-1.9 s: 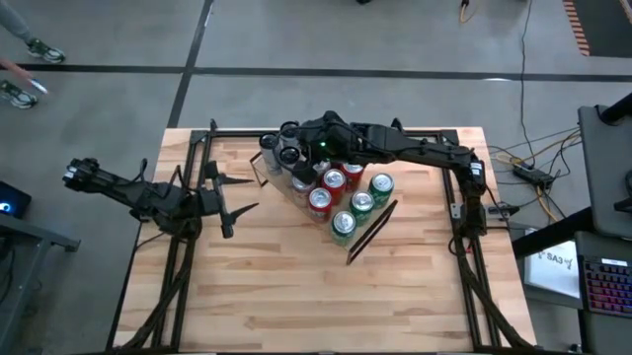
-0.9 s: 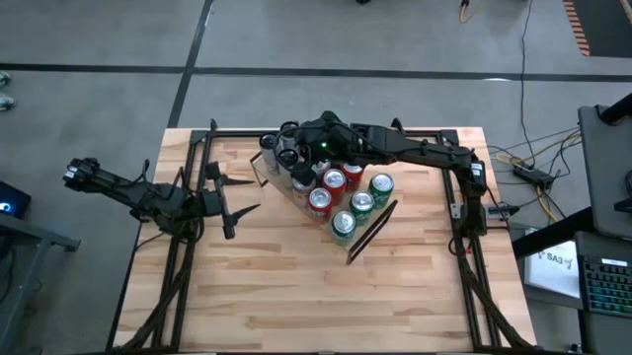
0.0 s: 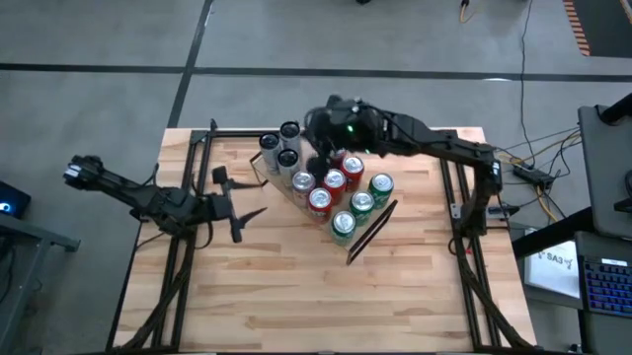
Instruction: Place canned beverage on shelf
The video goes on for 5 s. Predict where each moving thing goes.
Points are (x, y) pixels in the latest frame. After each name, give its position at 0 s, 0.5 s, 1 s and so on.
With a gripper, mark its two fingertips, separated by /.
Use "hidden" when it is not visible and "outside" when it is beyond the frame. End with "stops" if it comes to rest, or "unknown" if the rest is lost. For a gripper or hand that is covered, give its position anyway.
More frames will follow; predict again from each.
green soda can: (380, 190) (380, 190) (380, 190) (385, 183) (391, 161) (393, 146) (391, 157) (389, 165) (389, 167) (390, 163) (390, 161)
robot's left gripper: (262, 184)/(267, 203) (241, 199)/(241, 220) (233, 192)/(234, 213) (230, 184)/(234, 203) (225, 181)/(227, 189) (224, 183)/(224, 183) stops
robot's right gripper: (301, 133)/(301, 133) (312, 202)/(312, 202) (347, 209)/(347, 209) (386, 208)/(386, 208) (415, 207)/(415, 207) (407, 161)/(407, 161) (394, 130)/(394, 130) (400, 131)/(400, 131) (399, 148)/(401, 147) (394, 157)/(403, 145) (392, 163)/(400, 149)

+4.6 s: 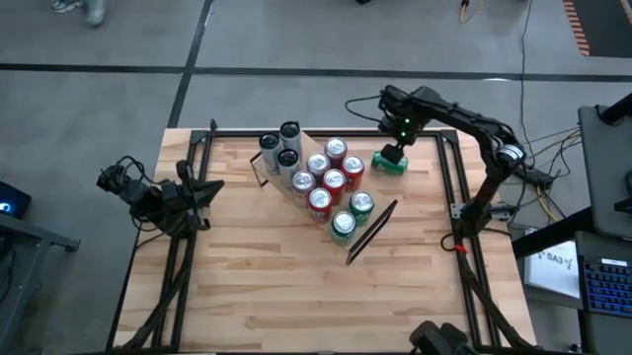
green soda can: (390, 163) (390, 161) (390, 164) (390, 164) (393, 149) (399, 137) (405, 140) (397, 171) (393, 179) (391, 182) (385, 185)
robot's right gripper: (393, 158)/(402, 145) (391, 163)/(399, 149) (390, 165)/(398, 150) (388, 172)/(395, 158) (387, 165)/(396, 154) (391, 115)/(405, 104) (390, 148)/(395, 129) (383, 180)/(386, 160) (379, 188)/(382, 169) (378, 190)/(381, 173) (371, 194)/(374, 177)

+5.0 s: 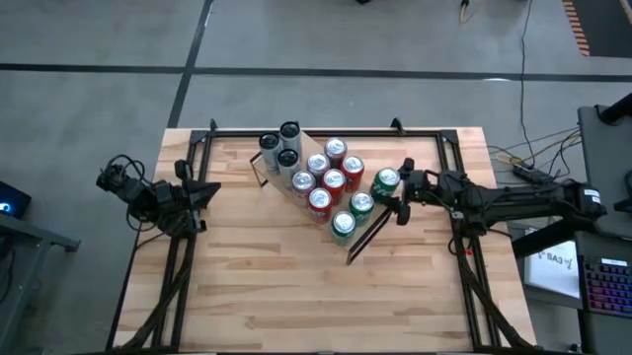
robot's right gripper: (371, 194)/(374, 177) (370, 197)/(372, 180) (367, 199)/(370, 181) (367, 200)/(369, 182) (368, 203)/(369, 184) (367, 203)/(369, 183) (365, 200)/(367, 180) (365, 197)/(368, 176) (367, 188)/(370, 166) (371, 186)/(372, 167) (360, 194)/(361, 193)

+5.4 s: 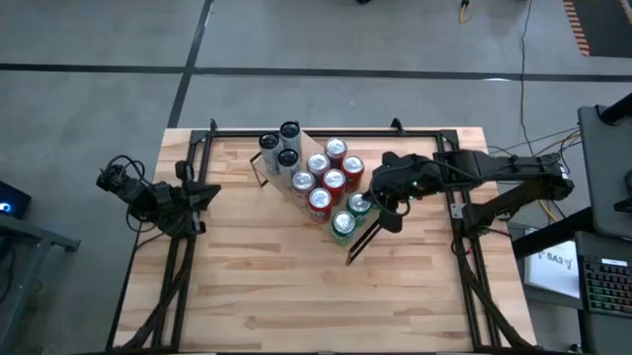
robot's left gripper: (221, 187)/(221, 187) (221, 188)/(221, 188) (221, 188)/(221, 188) (217, 185)/(217, 185) (222, 199)/(222, 199) (222, 198)/(222, 198) (227, 202)/(227, 202) stops
robot's right gripper: (362, 198)/(362, 198) (364, 200)/(364, 200) (367, 200)/(367, 200) (365, 195)/(365, 195) (373, 202)/(373, 202) (389, 206)/(389, 206) (387, 203)/(386, 202) (349, 201)/(349, 201) (335, 207)/(335, 207) (340, 228)/(340, 228) (347, 230)/(348, 229)

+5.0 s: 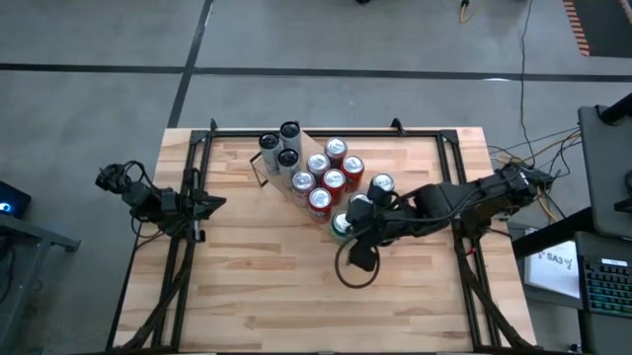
robot's left gripper: (226, 201)/(226, 201) (226, 201)/(226, 201) (226, 201)/(226, 201) (226, 201)/(226, 201) (226, 201)/(226, 201) (226, 201)/(226, 201) (226, 201)/(226, 201) (223, 202)/(223, 202) (239, 214)/(239, 214) (230, 218)/(230, 218) (235, 219)/(235, 219)
robot's right gripper: (347, 230)/(348, 229) (351, 229)/(351, 228) (354, 227)/(354, 227) (337, 223)/(337, 223) (335, 228)/(336, 228) (339, 230)/(339, 230) (333, 228)/(333, 228) (358, 258)/(358, 257) (367, 270)/(366, 270) (377, 268)/(377, 267) (393, 261)/(393, 261)

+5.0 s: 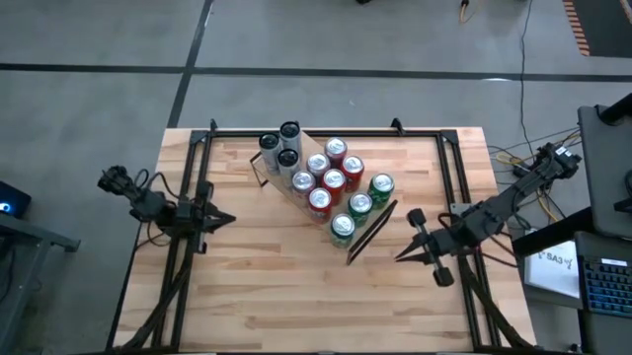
robot's right gripper: (393, 261)/(393, 261) (408, 241)/(408, 241) (412, 216)/(412, 215) (402, 218)/(402, 218) (397, 211)/(397, 211) stops

